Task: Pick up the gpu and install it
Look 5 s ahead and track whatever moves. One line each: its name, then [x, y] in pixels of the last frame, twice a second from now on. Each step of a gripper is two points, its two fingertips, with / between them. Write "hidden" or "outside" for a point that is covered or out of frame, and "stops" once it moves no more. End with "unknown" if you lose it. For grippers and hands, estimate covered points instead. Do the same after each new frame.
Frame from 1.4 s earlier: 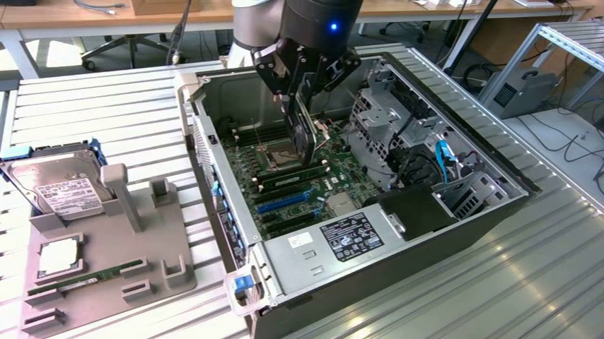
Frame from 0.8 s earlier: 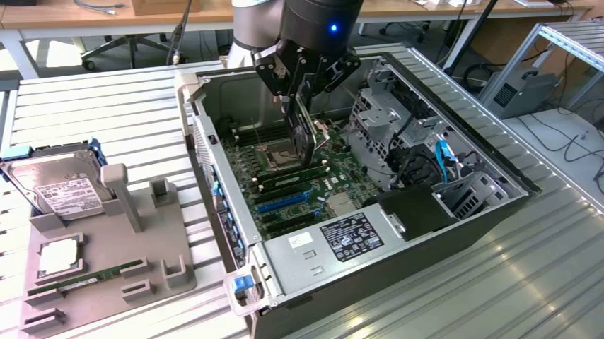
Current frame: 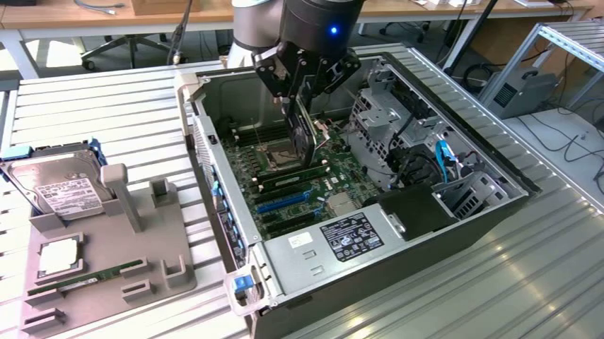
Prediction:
gripper: [302, 110]/[290, 111] [302, 111]/[290, 112] [301, 112]/[290, 113] [301, 113]/[290, 114] [301, 114]/[290, 115] [304, 115]/[293, 116] [306, 115]/[295, 116] [307, 116]/[297, 117] [308, 117]/[297, 118] stops

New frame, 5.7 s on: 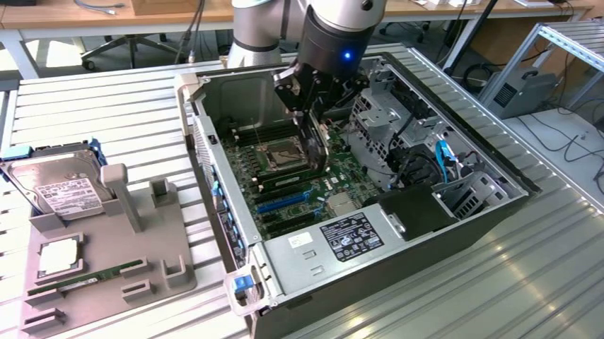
graphics card: [311, 136] [315, 137] [321, 137] stops
gripper: [313, 121]/[303, 122] [317, 122]/[306, 123] [323, 122]/[313, 123] [329, 123]/[319, 124] [331, 123]/[321, 124] [331, 123]/[321, 124] [331, 123]/[321, 124] [327, 122]/[318, 125] stops

